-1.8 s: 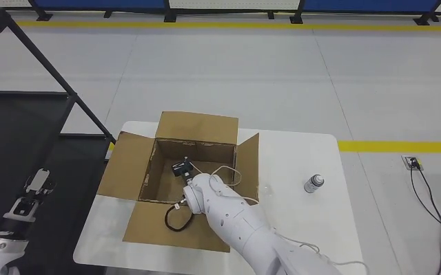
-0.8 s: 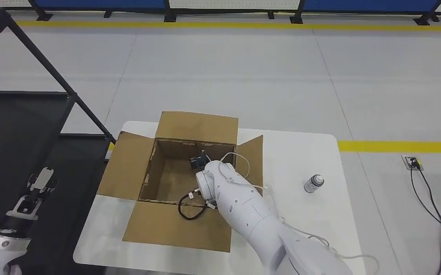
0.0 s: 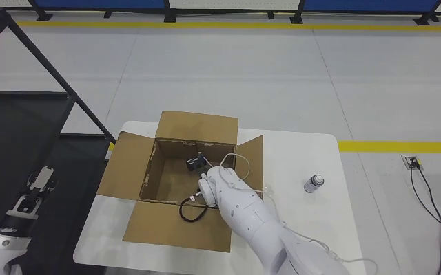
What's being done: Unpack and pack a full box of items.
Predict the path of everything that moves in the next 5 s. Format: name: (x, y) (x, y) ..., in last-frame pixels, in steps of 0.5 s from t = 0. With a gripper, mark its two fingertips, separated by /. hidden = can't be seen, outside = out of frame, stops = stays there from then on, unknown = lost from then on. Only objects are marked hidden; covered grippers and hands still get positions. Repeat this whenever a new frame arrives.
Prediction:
white spray bottle: hidden (184, 170) (172, 152) (238, 175) (295, 198) (313, 214) (318, 207) stops
robot's left gripper: (46, 175)/(48, 169) (53, 173)/(55, 167) (63, 170)/(66, 166) (74, 168)/(80, 167) (93, 166)/(101, 168) (91, 164)/(99, 167) (91, 164)/(99, 167) (91, 164)/(99, 167) (91, 164)/(99, 167) (64, 162)/(69, 160) (58, 170)/(67, 163)
robot's right gripper: (201, 190)/(211, 185) (179, 176)/(188, 172) (165, 152)/(173, 147) (210, 157)/(222, 153) (292, 204)/(302, 206) (306, 209)/(315, 214) (314, 202)/(322, 207) (306, 195)/(329, 209) (299, 192)/(332, 207) (261, 185)/(290, 181) (249, 161)/(261, 159)

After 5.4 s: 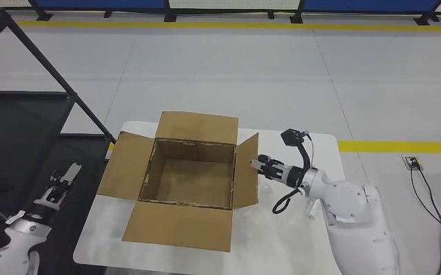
white spray bottle: (317, 203) (317, 203) (317, 203) (317, 203) (317, 203) (317, 203) (315, 202) (316, 200) (324, 187) (266, 145) (187, 163)
robot's left gripper: (66, 172)/(77, 165) (69, 173)/(80, 166) (70, 174)/(81, 168) (72, 172)/(84, 167) (80, 169)/(90, 167) (76, 169)/(83, 168) (76, 168)/(83, 168) (72, 169)/(79, 169) (74, 169)/(81, 170) (61, 171)/(63, 172) (40, 177)/(35, 178)
robot's right gripper: (249, 162)/(255, 161) (253, 166)/(253, 166) (250, 168)/(258, 168) (281, 179)/(315, 185) (292, 203)/(331, 216) (294, 199)/(332, 212) (303, 203)/(323, 211) (305, 205)/(319, 210) (325, 186)/(333, 190) (253, 149)/(261, 147) (183, 173)/(190, 168)

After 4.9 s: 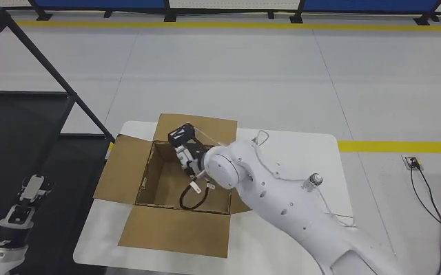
white spray bottle: (186, 159) (194, 184) (197, 188) stops
small can with dark top: (312, 182) (312, 182) (312, 182) (312, 182) (312, 182) (312, 182) (312, 182) (311, 172) (294, 163) (212, 162) hidden
robot's right gripper: (185, 167)/(191, 162) (192, 190)/(199, 186) (185, 191)/(202, 180) (160, 166)/(188, 149) (177, 162)/(217, 144) (288, 172)/(335, 179) (297, 172)/(335, 184) (303, 174)/(323, 182) (302, 149)/(313, 151) (198, 150)/(208, 144) (197, 171)/(205, 166)

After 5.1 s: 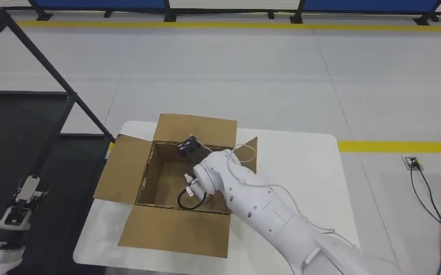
robot's left gripper: (39, 178)/(33, 179) (39, 178)/(33, 178) (39, 178)/(33, 178) (61, 181)/(71, 173) (98, 183)/(111, 179) (104, 181)/(114, 185) (140, 186)/(153, 193) (150, 185)/(166, 189) (150, 184)/(167, 186) (139, 178)/(154, 180) (100, 212)/(111, 214)
robot's right gripper: (198, 174)/(206, 169) (194, 175)/(208, 167) (181, 174)/(213, 157) (168, 165)/(206, 145) (222, 172)/(260, 160) (242, 178)/(267, 168) (220, 181)/(233, 162) (193, 175)/(214, 159) (183, 177)/(209, 159) (182, 175)/(209, 157) (190, 167)/(218, 147)

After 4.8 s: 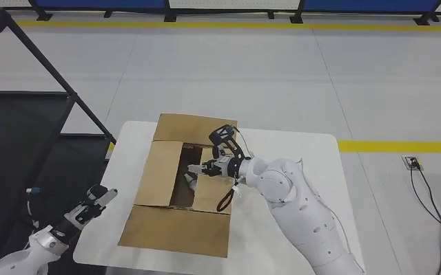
robot's left gripper: (104, 189)/(115, 191) (122, 237)/(125, 245) (123, 231)/(110, 236) (131, 208)/(115, 201) (133, 195)/(124, 181) (135, 193)/(128, 178) (137, 190)/(132, 175) (138, 185)/(136, 170) (138, 181)/(140, 169) (110, 185)/(128, 196) (111, 198)/(141, 216)
robot's right gripper: (187, 170)/(214, 151) (197, 154)/(227, 140) (203, 147)/(234, 139) (222, 122)/(248, 129) (218, 123)/(239, 133) (219, 123)/(231, 129) (217, 128)/(226, 136) (201, 139)/(213, 152) (200, 154)/(211, 166) (207, 154)/(215, 167) (208, 153)/(215, 165)

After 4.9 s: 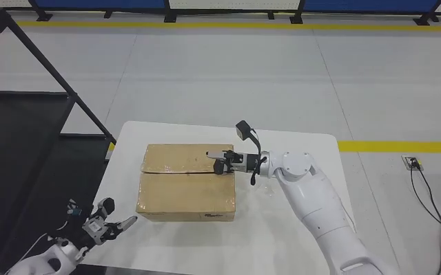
robot's left gripper: (109, 199)/(137, 219) (115, 192)/(147, 209) (99, 186)/(126, 201) (113, 162)/(114, 153) (125, 164)/(122, 146) (144, 164)/(131, 134) (151, 162)/(142, 135) (150, 163)/(141, 135) (150, 163)/(142, 136) (150, 163)/(143, 137) (152, 164)/(146, 138)
robot's right gripper: (208, 152)/(215, 165) (206, 155)/(214, 167) (206, 158)/(213, 168) (204, 161)/(214, 169) (202, 163)/(212, 169) (203, 164)/(212, 169) (203, 167)/(212, 170) (218, 174)/(234, 160) (239, 180)/(270, 173) (243, 188)/(279, 178) (239, 185)/(273, 173)

